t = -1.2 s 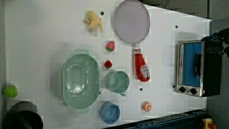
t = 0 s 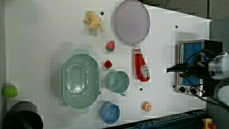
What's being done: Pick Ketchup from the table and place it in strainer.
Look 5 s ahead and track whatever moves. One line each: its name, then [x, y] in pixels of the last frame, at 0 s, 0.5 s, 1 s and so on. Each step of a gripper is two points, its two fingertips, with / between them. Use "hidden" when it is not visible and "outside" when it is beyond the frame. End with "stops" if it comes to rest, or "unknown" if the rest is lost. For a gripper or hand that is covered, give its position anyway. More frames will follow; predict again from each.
red ketchup bottle: [142, 66] [142, 66] [142, 65] [142, 64] [144, 64] [159, 62] [166, 61] [142, 67] [110, 72] [92, 79] [77, 79]
black robot gripper: [167, 70]/[169, 71] [152, 70]/[154, 71] [141, 73]/[144, 74] [138, 74]/[140, 74] [140, 73]/[142, 73] [153, 73]/[156, 74] [159, 74]/[161, 75] [134, 82]/[137, 83] [101, 87]/[104, 88] [84, 91]/[87, 92] [84, 86]/[88, 88]

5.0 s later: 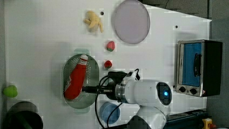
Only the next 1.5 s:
black robot gripper: [82, 89]/[86, 90] [111, 61]/[115, 62] [175, 53]/[179, 64] [221, 47]/[226, 65]

